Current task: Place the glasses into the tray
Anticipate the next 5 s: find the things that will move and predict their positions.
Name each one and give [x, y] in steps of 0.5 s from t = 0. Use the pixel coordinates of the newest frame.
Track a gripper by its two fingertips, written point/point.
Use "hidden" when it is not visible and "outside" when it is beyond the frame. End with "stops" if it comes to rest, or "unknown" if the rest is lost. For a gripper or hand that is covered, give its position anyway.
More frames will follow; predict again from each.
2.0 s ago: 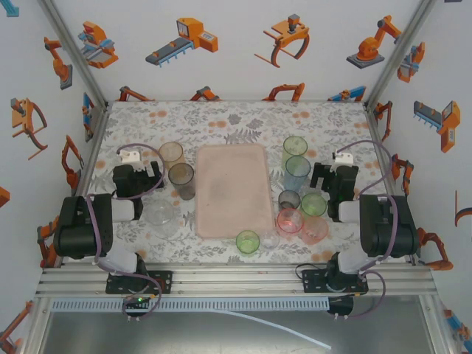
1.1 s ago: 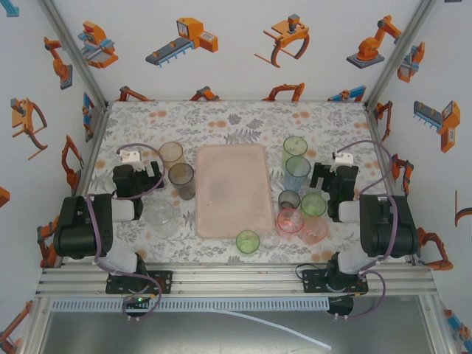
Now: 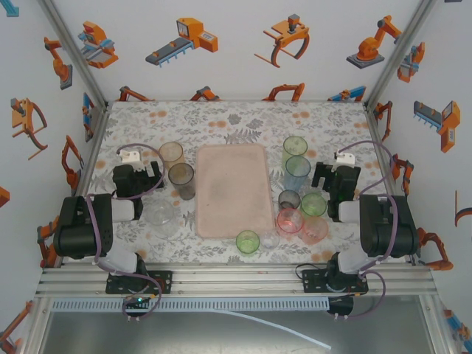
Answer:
robot's left gripper: [134, 167]/[158, 165] [133, 163]/[157, 162] [124, 159]/[149, 156] [106, 144]/[136, 142] [104, 156]/[136, 158] [119, 171]/[148, 178] [128, 189]/[152, 199] [133, 192]/[153, 201] [140, 196]/[156, 203] [150, 195]/[162, 201] [157, 199]/[163, 203]
robot's right gripper: [323, 167]/[348, 172] [331, 159]/[357, 165] [338, 150]/[365, 159] [338, 132]/[364, 144] [329, 154]/[350, 163] [300, 166]/[321, 168] [268, 176]/[288, 174] [265, 172]/[285, 170] [267, 175]/[286, 173] stops

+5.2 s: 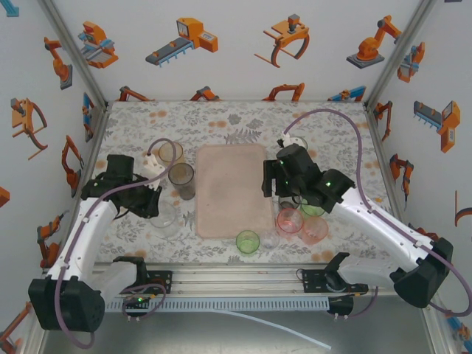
tall clear glass: [164, 220] [163, 222] [166, 213] [171, 206] [193, 209] [202, 212] [203, 216] stops
robot's left gripper: [157, 200]/[161, 203] [156, 203]/[159, 204] [152, 191]/[155, 193] [167, 182]/[169, 184] [196, 187]/[197, 190] [205, 190]/[206, 192] [206, 194]/[208, 196] [207, 197]/[208, 199] [206, 193]/[210, 201] [203, 187]/[209, 199] [195, 174]/[204, 191]
robot's right gripper: [268, 174]/[287, 173] [268, 174]/[287, 173] [268, 174]/[287, 173] [274, 173]/[293, 173] [285, 171]/[305, 173] [298, 173]/[318, 176] [300, 174]/[321, 177] [299, 176]/[320, 179] [299, 178]/[320, 181] [301, 177]/[322, 180] [309, 177]/[331, 181]

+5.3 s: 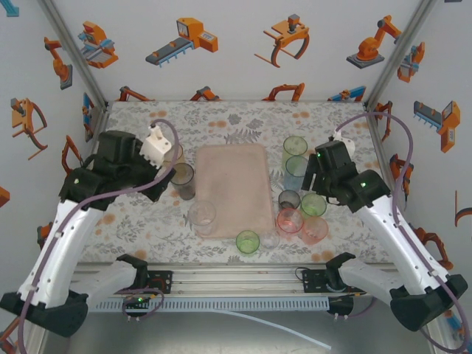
tall blue glass: [296, 174] [296, 174] [296, 174] [297, 174] [298, 174] [301, 171] [305, 167] [297, 169] [271, 182] [252, 197] [240, 205]
robot's left gripper: [149, 159]/[168, 177] [138, 181]/[159, 193] [135, 181]/[157, 192] [137, 182]/[159, 192] [137, 183]/[160, 193] [138, 183]/[160, 194] [138, 184]/[161, 194] [139, 183]/[161, 193] [138, 183]/[161, 192] stops
robot's right gripper: [315, 171]/[336, 176] [313, 164]/[326, 167] [311, 161]/[322, 163] [312, 160]/[318, 162] [314, 160]/[316, 161] [317, 160]/[317, 160] [322, 159]/[322, 159] [327, 148]/[327, 148] [290, 159]/[290, 159] [262, 178]/[262, 178] [249, 185]/[249, 185]

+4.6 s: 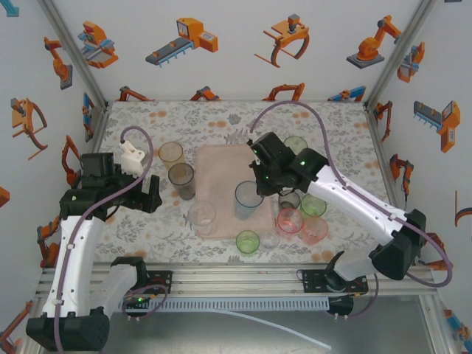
tall blue glass: [249, 200] [237, 206] [233, 213] [233, 216] stops
robot's right gripper: [259, 179]/[259, 179] [247, 186]/[247, 186] [241, 192]/[241, 192] [240, 194]/[243, 193] [237, 197]/[245, 193] [238, 195]/[248, 190] [249, 172]/[262, 168] [300, 138]/[314, 139] [309, 132]/[321, 135] [308, 138]/[316, 140] [311, 138]/[315, 139]

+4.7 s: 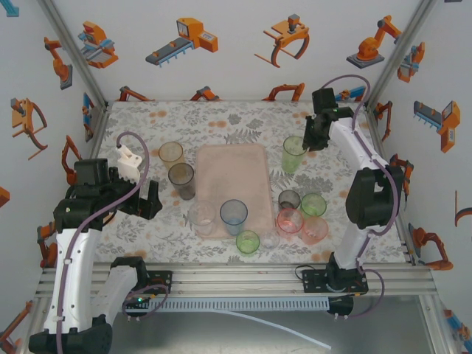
tall green glass: [294, 154] [295, 154] [296, 151] [297, 148] [296, 150] [285, 172] [274, 193] [266, 211] [266, 213] stops
robot's left gripper: [134, 184]/[160, 195] [134, 184]/[160, 195] [134, 184]/[160, 196] [134, 184]/[160, 196] [133, 183]/[159, 194] [130, 172]/[157, 184] stops
robot's right gripper: [309, 139]/[315, 140] [311, 139]/[314, 139] [314, 137]/[314, 137] [319, 129]/[319, 129] [312, 137]/[312, 137] [287, 170]/[287, 170] [280, 186]/[280, 186] [279, 191]/[279, 191] [279, 194]/[279, 194] [277, 195]/[280, 194] [274, 195]/[281, 194]

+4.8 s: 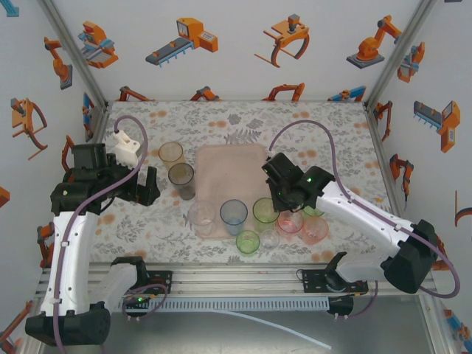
robot's left gripper: [132, 171]/[158, 182] [132, 168]/[158, 180] [144, 163]/[167, 176] [153, 161]/[173, 168] [160, 161]/[175, 167] [165, 164]/[179, 169] [170, 164]/[179, 167] [171, 164]/[176, 165] [170, 164]/[173, 165] [169, 162]/[171, 163] [174, 158]/[177, 159]
robot's right gripper: [275, 195]/[280, 194] [273, 185]/[282, 184] [281, 173]/[290, 172] [293, 175]/[303, 175] [296, 173]/[306, 173] stops

